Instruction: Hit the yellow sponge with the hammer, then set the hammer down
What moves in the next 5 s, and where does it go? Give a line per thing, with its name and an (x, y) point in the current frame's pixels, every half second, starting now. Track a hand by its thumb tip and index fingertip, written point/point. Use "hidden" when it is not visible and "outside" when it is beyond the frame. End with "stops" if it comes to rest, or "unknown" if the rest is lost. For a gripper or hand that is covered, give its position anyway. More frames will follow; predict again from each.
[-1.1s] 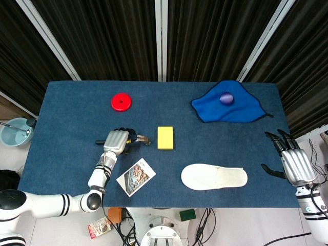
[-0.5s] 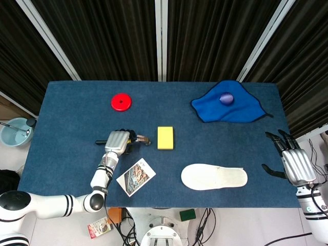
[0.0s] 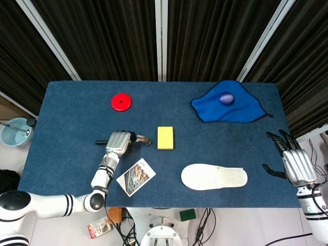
claw hammer with black handle: (125, 141) (125, 140) (125, 140) (125, 138) (127, 132) (138, 123) (140, 128) (141, 131) (133, 131) (117, 126) (113, 138)
left robot hand: (131, 144)/(134, 138) (131, 143)/(133, 139) (131, 142)/(132, 139) (132, 140)/(133, 138) (134, 134)/(135, 131) (144, 127)/(146, 124) (147, 131)/(148, 128) (148, 134)/(149, 131) (140, 134)/(141, 131) (124, 128)/(125, 125) (114, 135)/(121, 109)

